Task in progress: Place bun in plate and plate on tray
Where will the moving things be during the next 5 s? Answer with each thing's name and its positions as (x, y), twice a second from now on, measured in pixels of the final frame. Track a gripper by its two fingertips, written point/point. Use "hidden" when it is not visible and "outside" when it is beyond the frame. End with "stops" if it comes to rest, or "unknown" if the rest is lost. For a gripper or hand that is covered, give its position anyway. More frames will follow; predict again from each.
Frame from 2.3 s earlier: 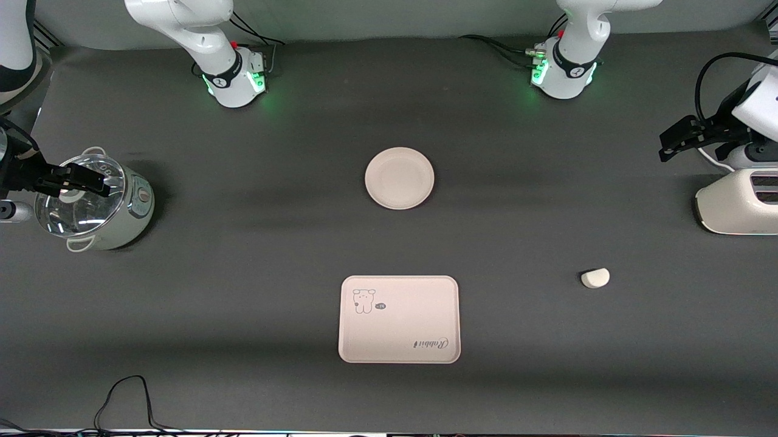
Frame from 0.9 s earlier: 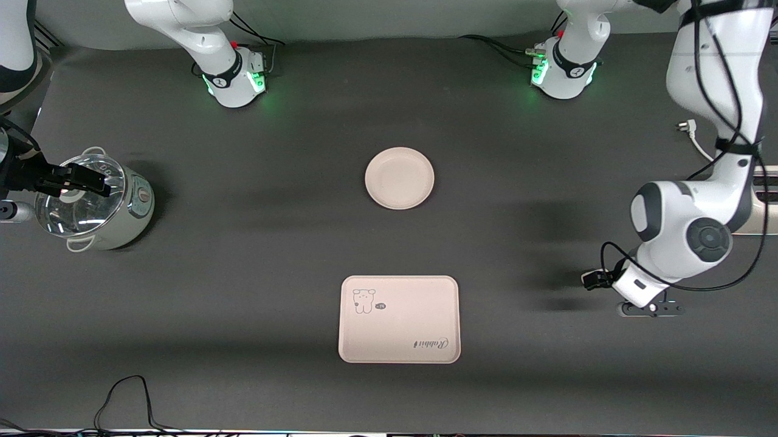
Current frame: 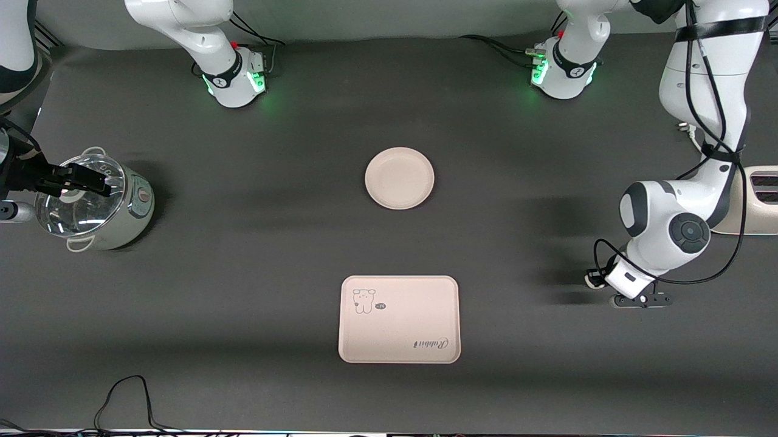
white bun: (596, 278) (584, 262) (493, 215) (430, 189) hidden hidden hidden (394, 187) stops
robot's left gripper: (597, 284)/(604, 284) (586, 267)/(593, 266) (489, 218)/(497, 216) (407, 191)/(414, 188) (395, 191)/(403, 188) (388, 190)/(409, 183) (393, 202)/(423, 192) (481, 235)/(518, 224) (621, 216)/(667, 207) (683, 185)/(734, 178) (705, 173)/(756, 165)
robot's right gripper: (62, 192)/(107, 192) (63, 192)/(108, 192) (63, 192)/(108, 192) (63, 192)/(108, 192) (63, 192)/(108, 192) (63, 192)/(108, 192) (63, 192)/(108, 192) (78, 193)/(123, 191) (166, 178)/(211, 177) (291, 138)/(335, 137) (331, 126)/(373, 119)

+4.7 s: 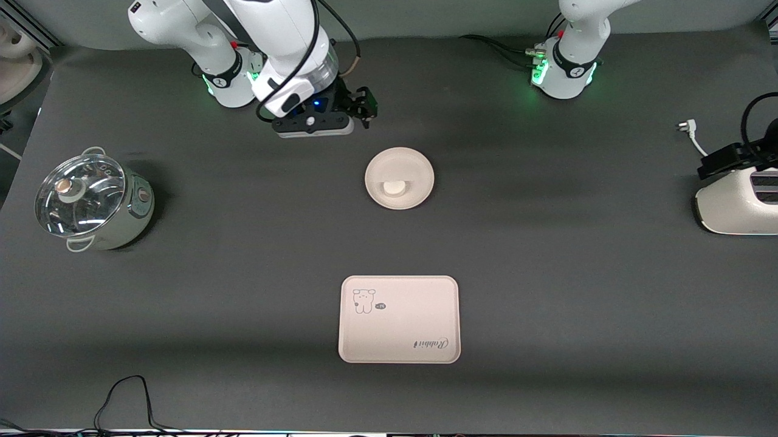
robot's left gripper: (702, 174)/(755, 167) (709, 172)/(760, 165) (714, 172)/(766, 164) (714, 173)/(765, 166) (713, 175)/(764, 167) (714, 178)/(765, 170) (718, 181)/(768, 173) stops
robot's right gripper: (323, 127)/(366, 125) (331, 129)/(371, 120) (334, 160)/(370, 154) (341, 180)/(373, 175) (351, 194)/(381, 190) (350, 193)/(379, 189) (349, 188)/(378, 185) (354, 184)/(381, 181) (363, 185)/(373, 183) stops

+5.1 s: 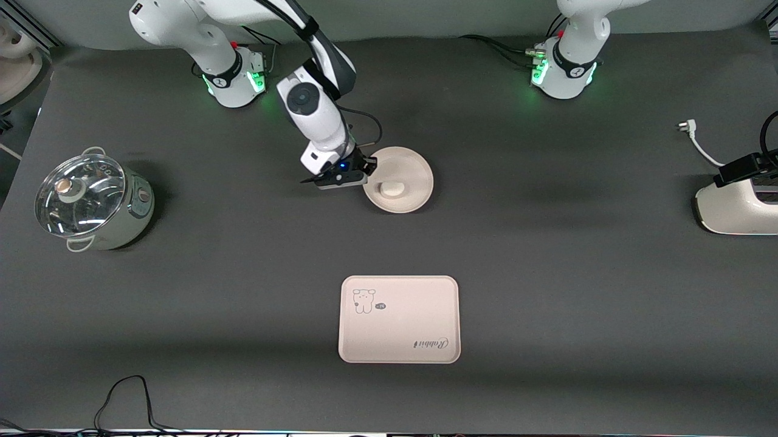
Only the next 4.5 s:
white bun: (391, 189) (394, 184) (398, 242) (399, 302) (398, 331) stops
round beige plate: (397, 180) (402, 174) (407, 232) (410, 290) (408, 320) stops
robot's left gripper: (719, 182)/(769, 174) (719, 183)/(769, 175) (720, 183)/(770, 175) (728, 183)/(777, 173) (730, 181)/outside (739, 172)/outside (742, 173)/outside (740, 174)/outside (738, 180)/outside (736, 181)/outside
robot's right gripper: (364, 181)/(365, 181) (364, 174)/(365, 174) (366, 225)/(367, 225) (371, 291)/(373, 291) (371, 318)/(372, 318) (371, 315)/(372, 315) (363, 314)/(381, 317) (305, 296)/(341, 301) (164, 219)/(206, 221) (72, 193)/(117, 191)

